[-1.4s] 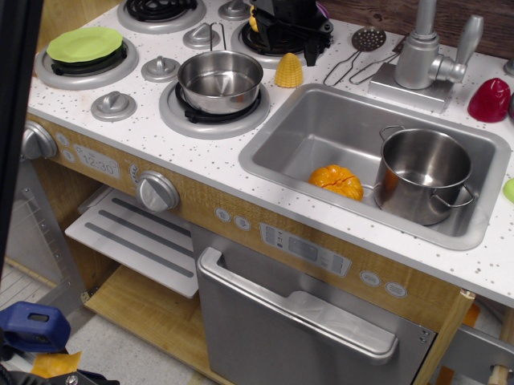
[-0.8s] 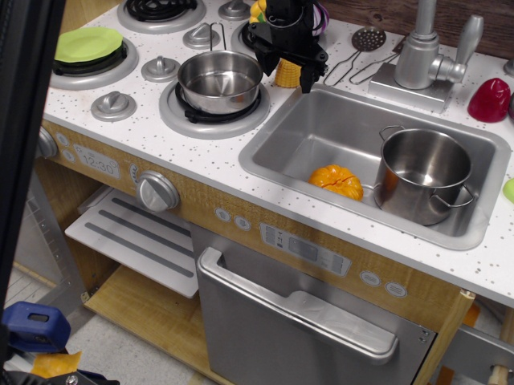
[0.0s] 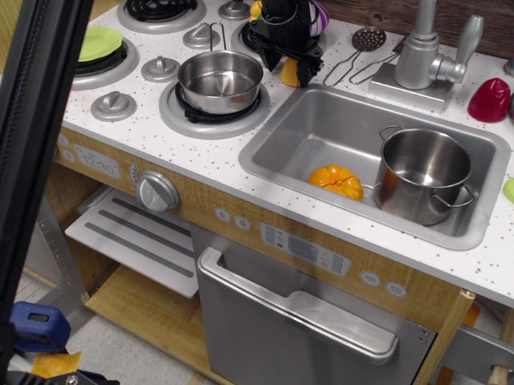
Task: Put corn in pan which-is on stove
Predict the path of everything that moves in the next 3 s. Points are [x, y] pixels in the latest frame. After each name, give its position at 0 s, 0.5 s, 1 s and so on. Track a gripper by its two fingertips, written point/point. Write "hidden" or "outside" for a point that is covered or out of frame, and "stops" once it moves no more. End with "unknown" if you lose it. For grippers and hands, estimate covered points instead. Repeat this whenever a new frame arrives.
yellow toy corn: [292, 71] [283, 73] [271, 52] [259, 21] [240, 31] [214, 44] [212, 56]
black robot gripper: [270, 71]/[304, 87] [269, 77]/[296, 89] [256, 57]/[283, 71] [245, 24]/[272, 39] [226, 33]/[255, 51] [200, 47]/[230, 63] [198, 59]/[227, 75]

